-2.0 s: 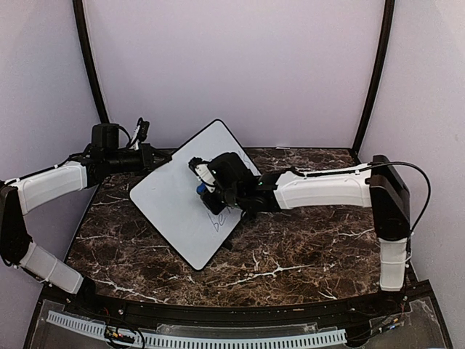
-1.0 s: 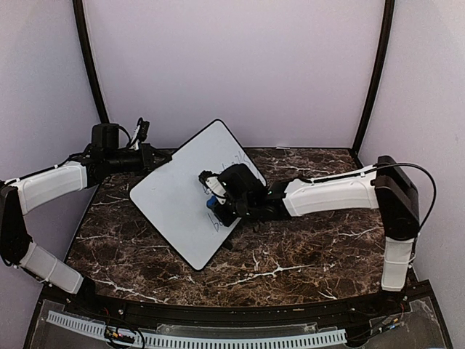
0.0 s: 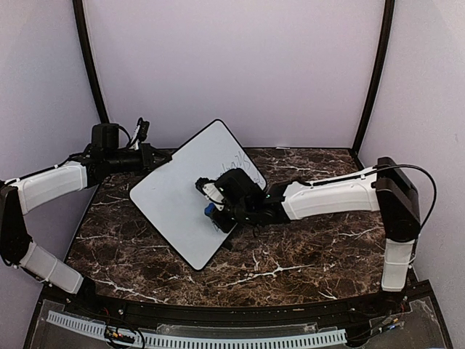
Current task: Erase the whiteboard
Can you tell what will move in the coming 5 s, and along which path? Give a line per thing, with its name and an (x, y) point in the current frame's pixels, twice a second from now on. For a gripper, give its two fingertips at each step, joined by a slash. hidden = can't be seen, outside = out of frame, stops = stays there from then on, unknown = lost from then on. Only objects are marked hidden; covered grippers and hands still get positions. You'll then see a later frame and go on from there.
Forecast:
blue eraser: (212, 213) (208, 200) (204, 187) (200, 175) (203, 177) (206, 178) (220, 193) (215, 183) (208, 168) (212, 166) (216, 165)
robot's right gripper: (211, 214)/(215, 209) (194, 183)/(198, 179) (214, 202)/(219, 198) (199, 178)/(203, 174) (221, 204)/(226, 200) (201, 174)/(206, 170) (225, 203)/(229, 199) (207, 174)/(211, 170) (221, 195)/(225, 191) (229, 191)/(234, 187) (217, 161)/(222, 157)

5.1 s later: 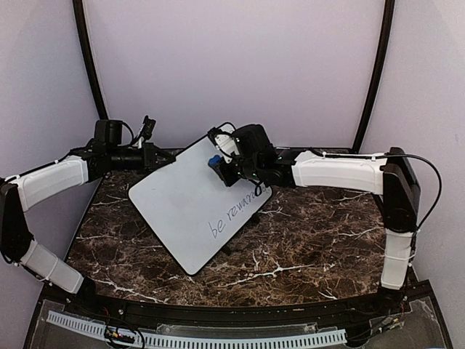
blue eraser: (217, 164) (216, 176) (217, 182) (214, 172) (206, 169) (180, 186) (189, 174) (187, 178) (156, 204) (183, 176) (206, 156)
robot's right gripper: (215, 166)/(220, 162) (226, 194)/(231, 190) (215, 184)/(219, 180) (189, 175)/(193, 171) (210, 165)/(215, 163) (178, 187)/(183, 183) (185, 178)/(190, 175) (205, 161)/(210, 159) (154, 208)/(158, 202) (173, 174)/(178, 170) (209, 155)/(214, 153)

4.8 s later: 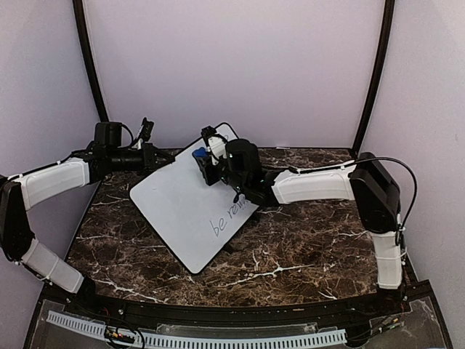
blue eraser: (201, 157) (211, 154) (239, 143) (205, 146) (229, 134) (228, 134) (194, 158) (195, 156) (236, 136) (217, 140) (216, 133)
robot's right gripper: (200, 158)/(205, 156) (209, 155)/(214, 153) (238, 142)/(243, 140) (202, 150)/(207, 147) (225, 134)/(230, 132) (226, 134)/(231, 132) (191, 164)/(196, 160) (192, 156)/(197, 152) (235, 136)/(240, 134) (219, 140)/(224, 138) (218, 131)/(223, 129)

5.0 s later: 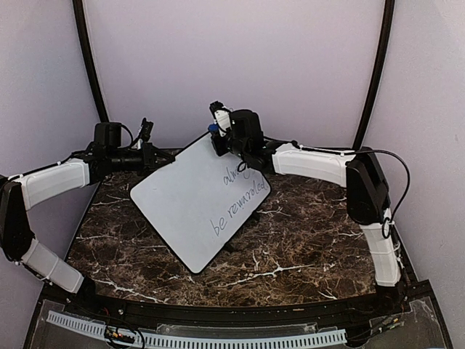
blue eraser: (215, 133) (230, 133) (238, 137) (249, 145) (239, 167) (206, 199) (195, 220) (205, 204) (194, 234) (184, 224) (190, 231)
robot's right gripper: (215, 132)/(220, 130) (236, 131)/(241, 129) (237, 131)/(242, 129) (252, 134)/(257, 132) (238, 167)/(243, 164) (204, 196)/(209, 192) (192, 223)/(196, 218) (203, 205)/(208, 201) (192, 238)/(195, 232) (179, 219)/(183, 214) (196, 239)/(199, 233)

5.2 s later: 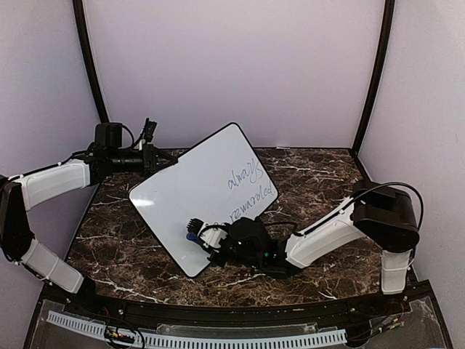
whiteboard: (204, 199) (205, 197) (203, 189) stops
blue eraser: (195, 238) (172, 239) (196, 208) (225, 174) (224, 170) (222, 168) (220, 170) (217, 174) (228, 172) (234, 177) (226, 179)
robot's right gripper: (195, 239)/(198, 233) (173, 239)/(176, 233) (195, 213)/(199, 208) (224, 175)/(228, 171) (228, 170)/(232, 166) (211, 175)/(216, 171) (236, 163)/(242, 160) (213, 178)/(218, 174) (231, 170)/(236, 167) (226, 184)/(231, 181) (222, 172)/(226, 170)

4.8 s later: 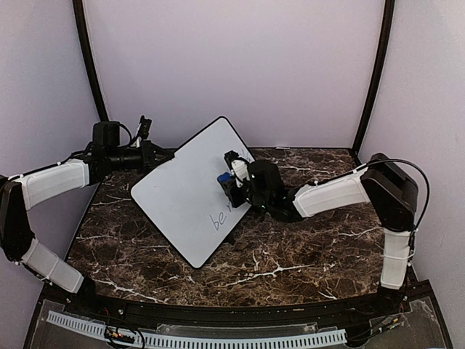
blue eraser: (226, 181) (227, 175) (233, 182) (230, 169) (241, 183) (238, 166) (245, 180) (237, 163) (248, 175) (237, 155) (243, 164)
robot's right gripper: (223, 183)/(228, 180) (224, 178)/(228, 175) (232, 187)/(236, 184) (228, 173)/(233, 170) (237, 182)/(241, 180) (237, 171)/(241, 169) (242, 180)/(246, 178) (236, 167)/(241, 165) (245, 175)/(249, 173) (235, 160)/(240, 158) (243, 174)/(248, 173)

